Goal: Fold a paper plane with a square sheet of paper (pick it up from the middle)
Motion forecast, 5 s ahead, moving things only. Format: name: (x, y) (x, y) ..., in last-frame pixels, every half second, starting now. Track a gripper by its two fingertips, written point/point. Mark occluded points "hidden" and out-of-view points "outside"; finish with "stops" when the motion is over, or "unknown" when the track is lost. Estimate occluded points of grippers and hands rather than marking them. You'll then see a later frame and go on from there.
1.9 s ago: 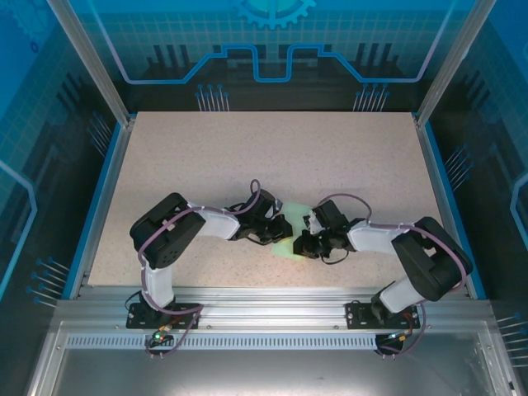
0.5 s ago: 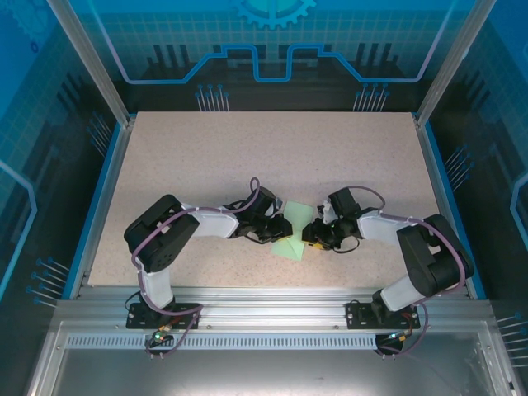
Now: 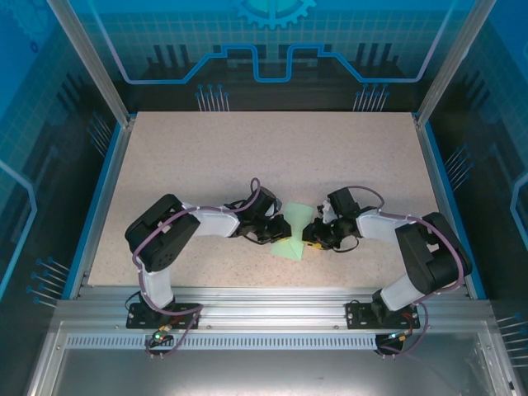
light green paper sheet: (292, 231) (291, 231) (290, 230) (290, 230) (289, 230) (288, 229) (288, 229) (288, 229) (288, 229) (287, 229) (298, 208)
robot's left gripper: (288, 237)/(290, 236) (288, 238)/(290, 237) (288, 238)/(290, 237) (287, 237)/(290, 236) (287, 237)/(290, 236) (284, 230)/(288, 229) (283, 231)/(287, 229) (282, 232)/(285, 231) (281, 233)/(285, 231) (281, 233)/(285, 231) (279, 225)/(285, 223)
robot's right gripper: (302, 240)/(307, 243) (300, 240)/(306, 243) (297, 238)/(301, 240) (296, 231)/(304, 234) (297, 228)/(304, 231) (295, 227)/(303, 230) (296, 213)/(308, 217) (294, 211)/(303, 215) (294, 223)/(303, 226) (294, 236)/(299, 238) (299, 233)/(299, 233)

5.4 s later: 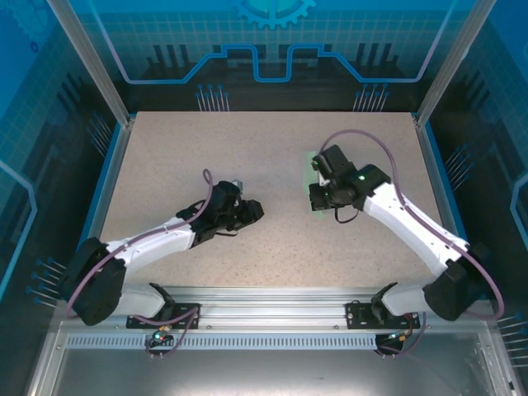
light green paper sheet: (314, 181) (301, 201) (288, 221) stops
robot's left gripper: (253, 215)/(261, 211) (216, 221)/(226, 215) (222, 225)/(232, 219) (284, 220)/(289, 218) (280, 229)/(285, 228) (273, 230)/(283, 228) (269, 227)/(276, 226) (271, 223)/(279, 222) (274, 218)/(279, 217) (272, 226)/(273, 225) (270, 227)/(272, 226)
robot's right gripper: (317, 199)/(318, 199) (294, 227)/(297, 225) (284, 221)/(295, 221) (302, 227)/(303, 227) (298, 236)/(301, 237) (303, 227)/(309, 229) (300, 232)/(306, 234) (298, 238)/(303, 240) (303, 231)/(310, 234) (300, 230)/(309, 234) (298, 226)/(303, 228)

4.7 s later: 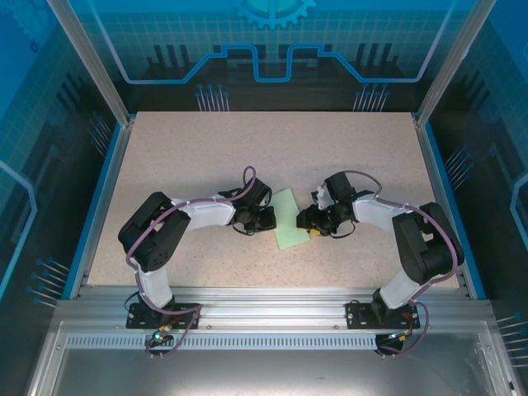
light green paper sheet: (287, 219) (285, 218) (285, 218) (285, 217) (285, 216) (285, 216) (283, 213) (282, 212) stops
robot's left gripper: (271, 226)/(272, 226) (270, 227)/(273, 226) (270, 227)/(273, 227) (268, 227)/(276, 227) (281, 237)/(298, 247) (281, 233)/(300, 246) (283, 233)/(292, 240) (284, 235)/(285, 235) (278, 234)/(278, 234) (277, 234)/(277, 234) (274, 231)/(274, 231)
robot's right gripper: (297, 227)/(306, 231) (297, 224)/(299, 225) (294, 221)/(301, 224) (293, 221)/(295, 221) (294, 220)/(295, 221) (294, 220)/(295, 221) (293, 221)/(295, 222) (293, 222)/(297, 224) (295, 212)/(300, 214) (282, 205)/(285, 205) (282, 208)/(285, 208)

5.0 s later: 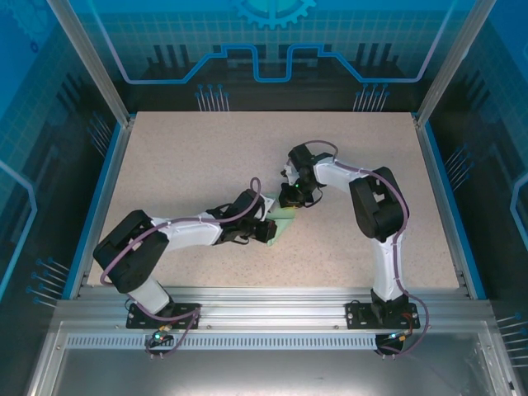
robot's right gripper: (282, 208)/(285, 208) (282, 208)/(285, 209) (282, 209)/(285, 209) (281, 209)/(285, 209) (281, 209)/(285, 209) (288, 206)/(293, 206) (288, 222)/(291, 223) (281, 224)/(283, 225) (281, 227)/(283, 228) (283, 221)/(286, 222) (286, 220)/(288, 221)

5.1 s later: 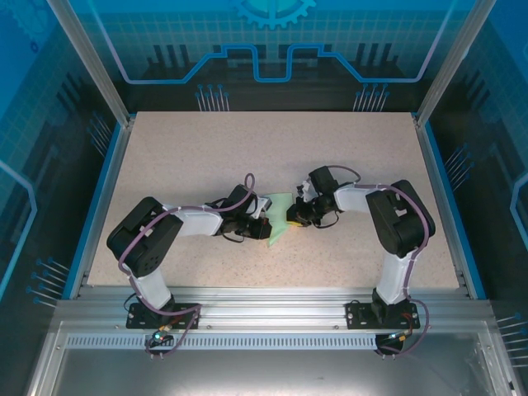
robot's right gripper: (286, 221)/(288, 222) (289, 217)/(291, 218) (288, 216)/(290, 217) (280, 234)/(282, 234) (277, 230)/(278, 231) (274, 236)/(275, 236) (269, 236)/(271, 237) (271, 240)/(273, 241) (267, 245)/(268, 245) (270, 238)/(271, 239) (270, 240)/(272, 241)

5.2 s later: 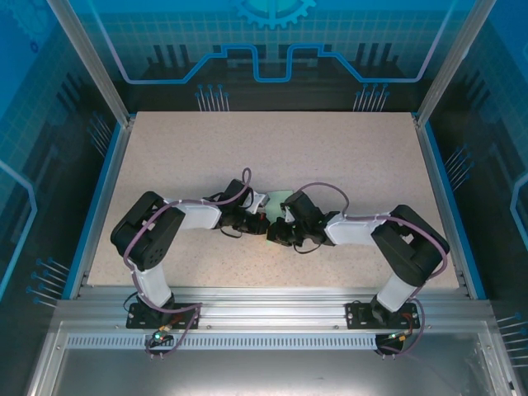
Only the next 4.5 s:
robot's left gripper: (269, 230)/(269, 230) (268, 229)/(269, 229) (269, 230)/(269, 230) (269, 230)/(269, 230) (268, 229)/(270, 230) (265, 216)/(270, 216) (273, 227)/(274, 227) (271, 228)/(272, 228) (271, 228)/(273, 227) (269, 218)/(274, 218)
robot's right gripper: (267, 238)/(269, 238) (268, 242)/(270, 242) (279, 223)/(280, 223) (283, 219)/(285, 220) (285, 219)/(287, 220) (286, 219)/(287, 220) (285, 216)/(287, 217) (290, 216)/(291, 217) (292, 204)/(298, 206) (294, 216)/(301, 220)

